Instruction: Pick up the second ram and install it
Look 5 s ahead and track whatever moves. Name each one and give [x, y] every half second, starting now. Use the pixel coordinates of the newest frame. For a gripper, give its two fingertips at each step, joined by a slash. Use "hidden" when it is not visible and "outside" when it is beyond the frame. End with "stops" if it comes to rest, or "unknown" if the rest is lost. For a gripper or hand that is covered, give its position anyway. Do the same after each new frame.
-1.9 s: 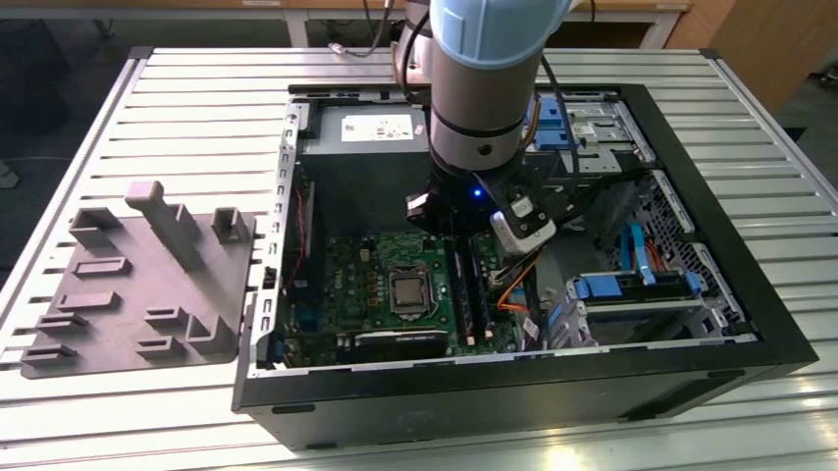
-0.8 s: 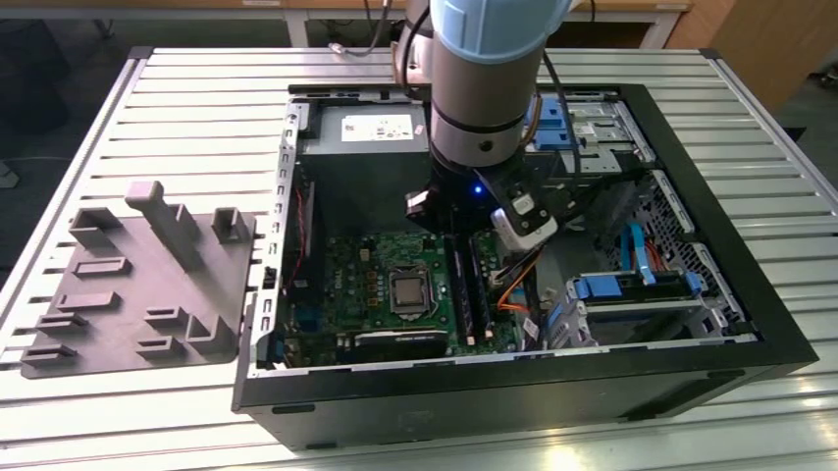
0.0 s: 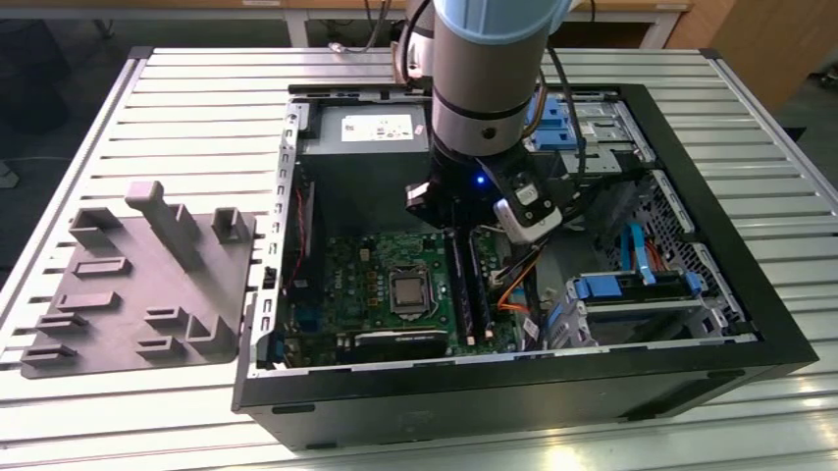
gripper: [463, 241]/[463, 241] [463, 241]/[463, 241] [464, 245]/[463, 245] [465, 248]/[464, 248] [465, 252]/[465, 252] [466, 256]/[465, 256] [467, 261]/[466, 261] [468, 269]/[468, 270] [469, 275]/[469, 275] [471, 282]/[470, 282] [472, 288]/[471, 288]

